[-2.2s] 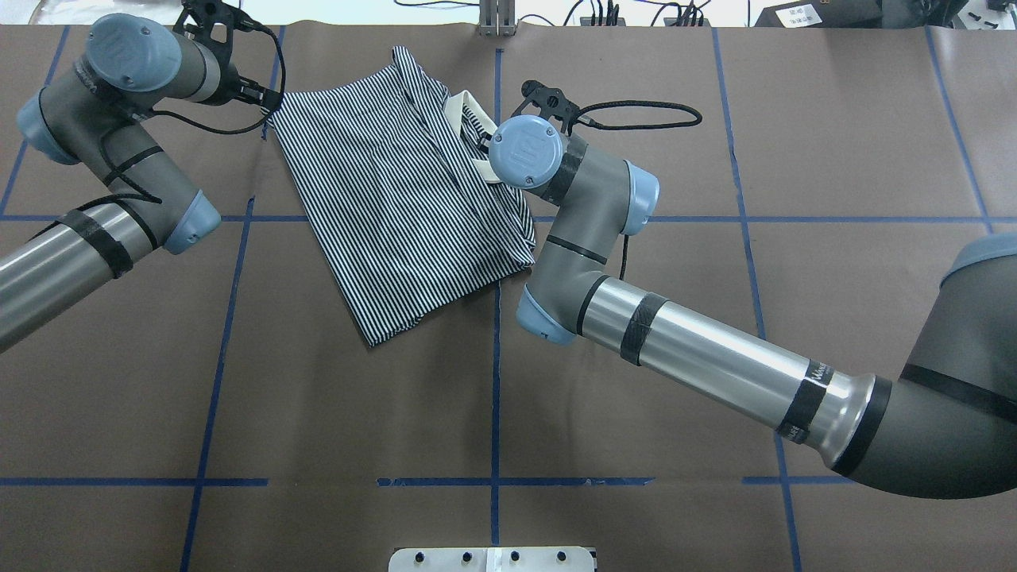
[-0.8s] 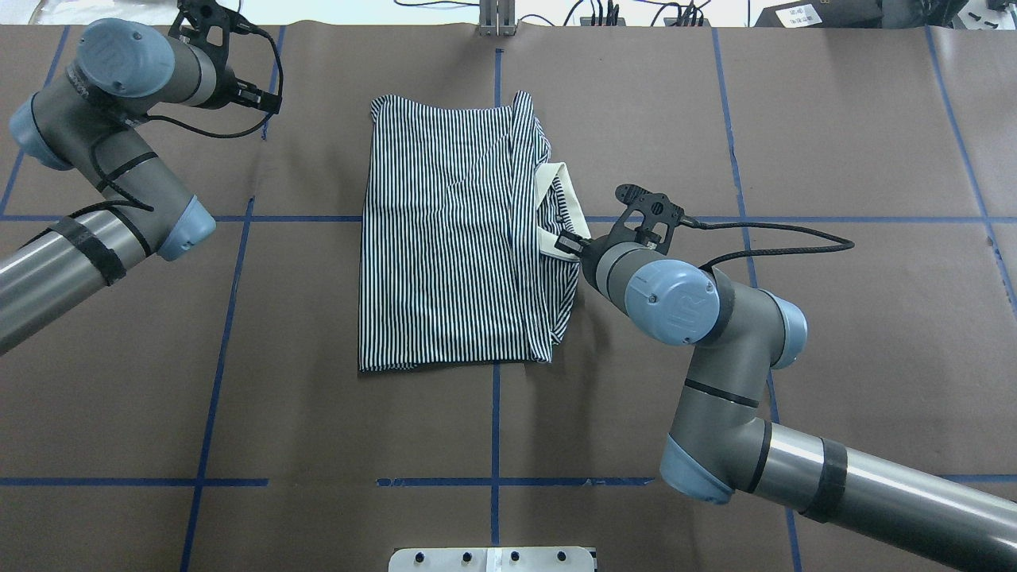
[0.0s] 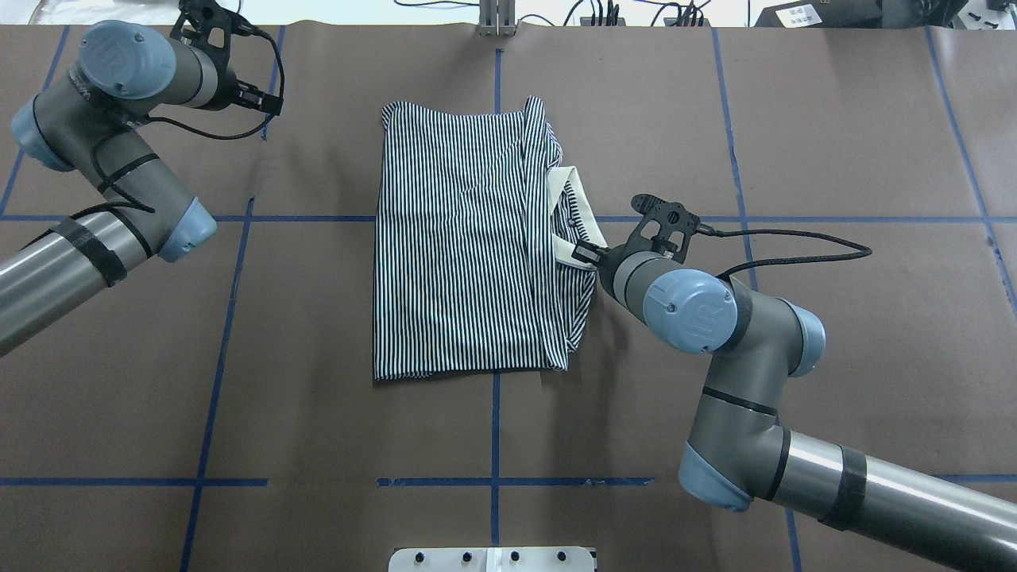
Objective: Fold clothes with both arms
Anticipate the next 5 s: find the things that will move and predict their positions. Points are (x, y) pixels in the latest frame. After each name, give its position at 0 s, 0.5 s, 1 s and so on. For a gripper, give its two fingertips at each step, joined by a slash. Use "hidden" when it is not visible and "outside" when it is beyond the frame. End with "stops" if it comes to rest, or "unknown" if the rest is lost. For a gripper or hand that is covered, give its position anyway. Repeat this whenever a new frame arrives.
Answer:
robot's right gripper: (593, 254)/(595, 255) (577, 255)/(603, 262) (547, 294)/(605, 290) (534, 345)/(584, 327) (551, 349)/(566, 340) (540, 361)/(554, 352) (541, 364)/(555, 355) (551, 351)/(562, 344) (585, 342)/(585, 342) (611, 352)/(613, 352) (584, 341)/(635, 318)

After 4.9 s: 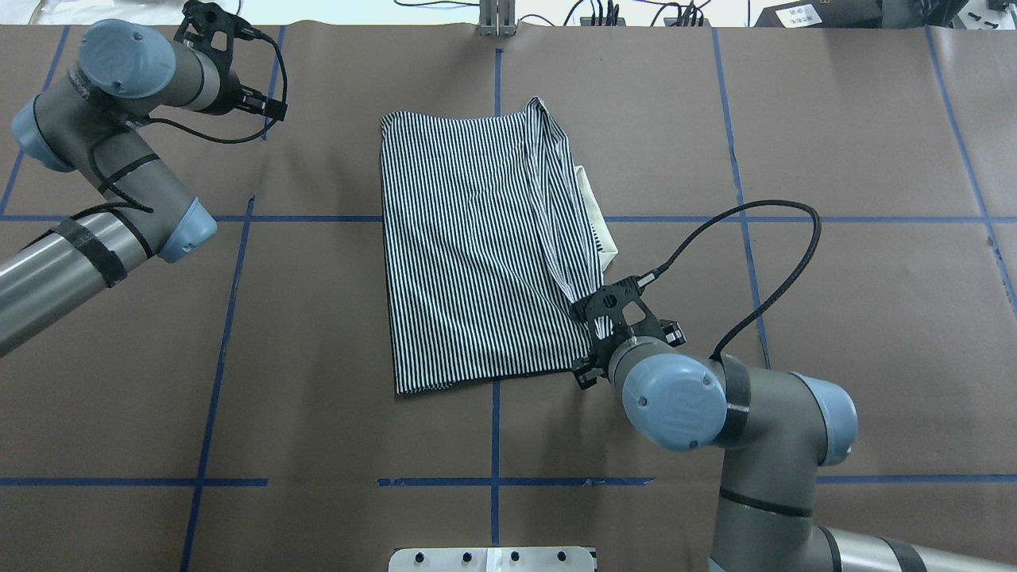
robot's left gripper: (226, 91)/(278, 111) (227, 91)/(279, 111) (227, 92)/(278, 111) (227, 91)/(278, 111) (228, 93)/(280, 113) (229, 94)/(280, 113) (241, 98)/(292, 118) (276, 141)/(326, 153) (322, 255)/(373, 254) (371, 336)/(404, 327) (384, 352)/(410, 345)
robot's right gripper: (588, 346)/(634, 324) (568, 314)/(608, 297) (575, 318)/(588, 312) (576, 320)/(585, 315) (595, 317)/(595, 317) (610, 330)/(610, 330) (595, 315)/(633, 298) (616, 280)/(674, 268) (652, 279)/(705, 279) stops

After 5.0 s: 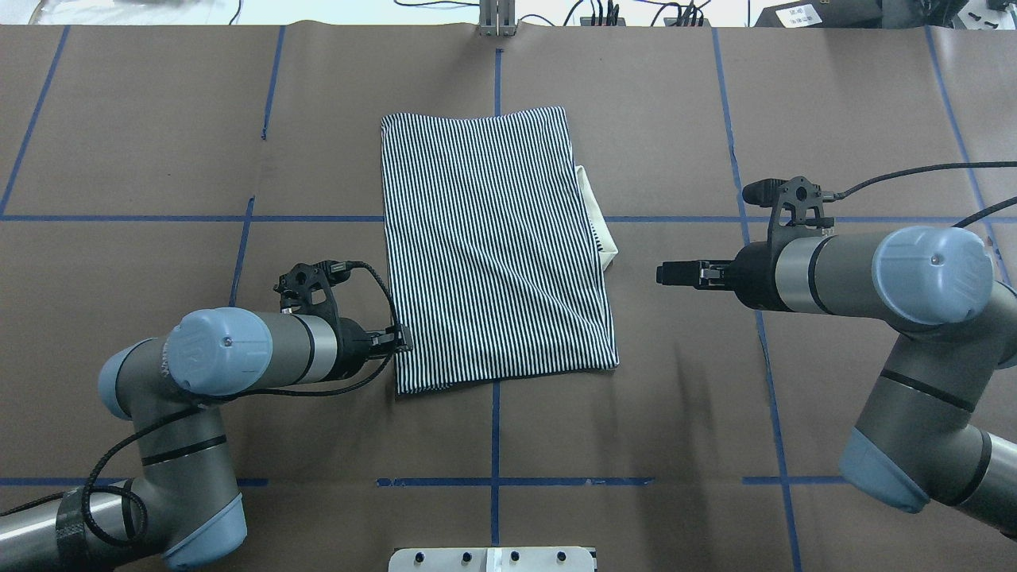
robot's left gripper: (383, 350)/(409, 343) (391, 368)/(417, 362) (396, 380)/(421, 374) (401, 384)/(420, 379) (413, 384)/(414, 384) stops
robot's right gripper: (657, 277)/(709, 280) (657, 277)/(709, 280) (657, 277)/(709, 281) (657, 276)/(710, 281) (656, 276)/(708, 285) (601, 289)/(647, 315) (571, 324)/(607, 353) (552, 328)/(585, 356) (552, 323)/(583, 349) (559, 322)/(591, 347) (562, 325)/(593, 349)

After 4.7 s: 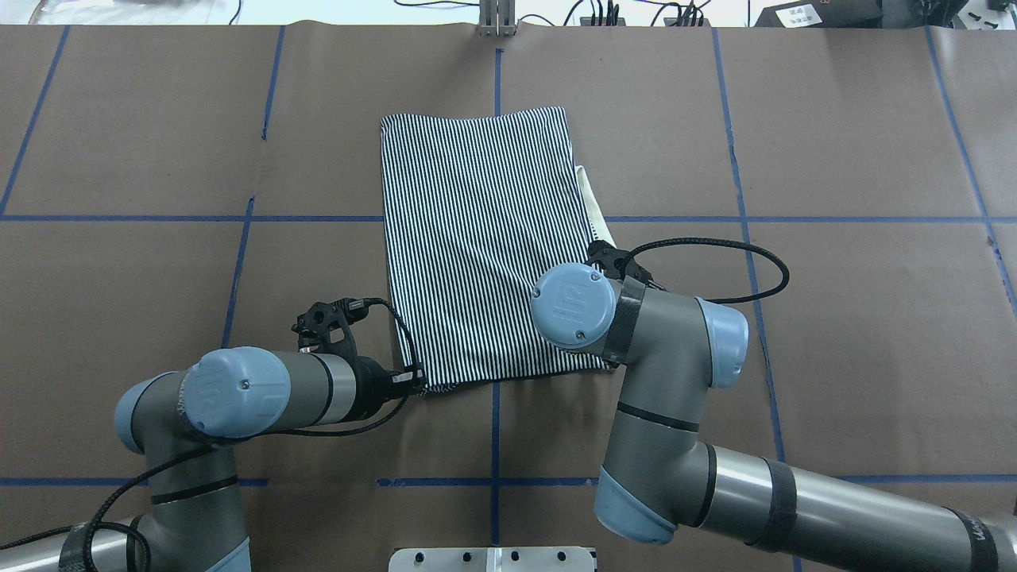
striped shirt with white collar: (493, 248) (493, 248) (493, 248) (493, 248) (489, 264) (487, 300) (489, 327) (490, 322) (491, 310) stops
robot's left gripper: (417, 385)/(418, 385) (416, 386)/(417, 386) (416, 386)/(417, 386) (417, 386)/(418, 386) (414, 392)/(415, 392) (390, 419)/(391, 419) (393, 414)/(394, 414) (390, 348)/(391, 347) (390, 281)/(392, 280) (389, 258)/(390, 258) (391, 255)/(392, 255)
robot's right gripper: (560, 323)/(592, 347) (562, 326)/(592, 349) (565, 332)/(588, 348) (574, 340)/(576, 341) (573, 339)/(575, 341) (588, 379)/(591, 380) (591, 386)/(593, 387) (571, 326)/(573, 327) (555, 296)/(557, 298) (556, 265)/(557, 266) (550, 243)/(552, 244)

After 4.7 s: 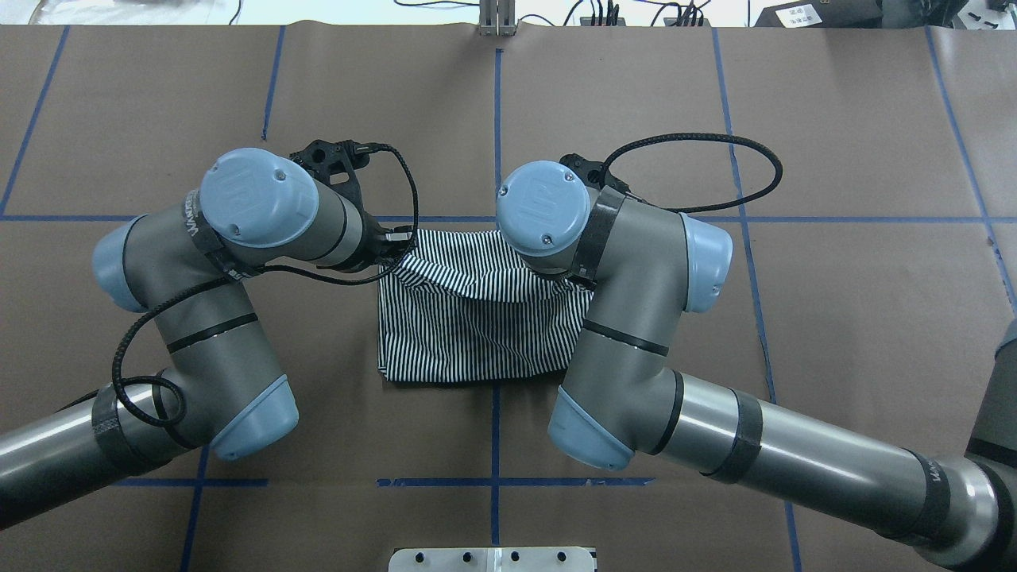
robot's left gripper: (390, 256)/(391, 256) (391, 255)/(392, 255) (362, 233)/(388, 233) (325, 208)/(384, 212) (324, 207)/(383, 212) (325, 207)/(383, 211) (324, 207)/(383, 212) (338, 236)/(396, 239) (380, 286)/(436, 287) (378, 267)/(434, 266) (330, 177)/(384, 180)
robot's right gripper: (554, 255)/(556, 256) (550, 240)/(553, 243) (534, 226)/(561, 238) (492, 279)/(550, 288) (498, 304)/(555, 303) (518, 267)/(572, 264) (548, 176)/(600, 172) (570, 121)/(626, 119) (580, 125)/(637, 123) stops

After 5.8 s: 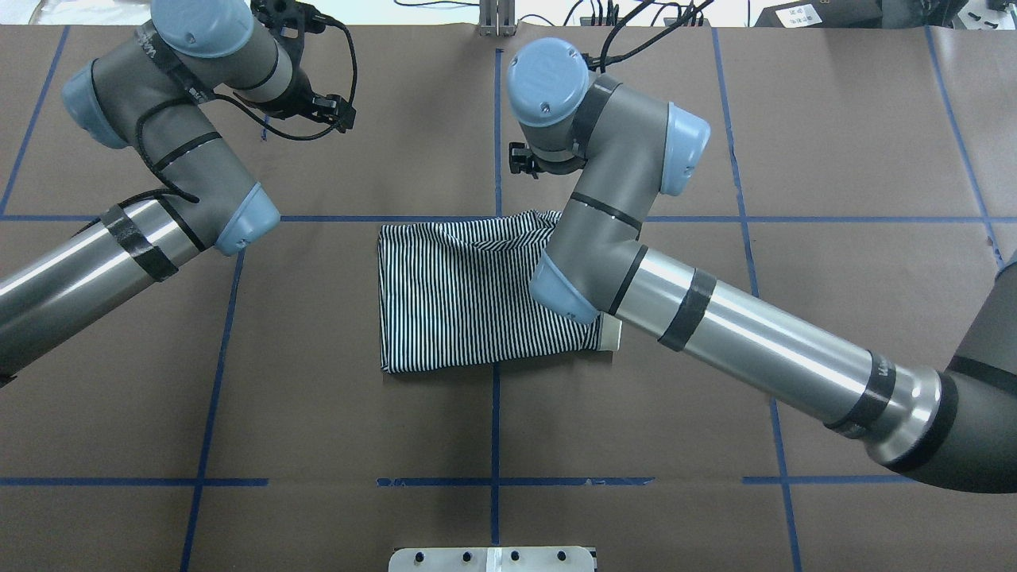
robot's left gripper: (288, 115)/(343, 128) (290, 113)/(345, 126) (292, 112)/(347, 125) (293, 111)/(348, 124) (270, 118)/(327, 133) (80, 60)/(142, 96) outside outside outside outside outside
robot's right gripper: (538, 173)/(595, 171) (530, 231)/(587, 224) (559, 235)/(613, 223) (605, 172)/(659, 160) (666, 114)/(724, 104) (885, 87)/(945, 65) outside outside outside outside outside

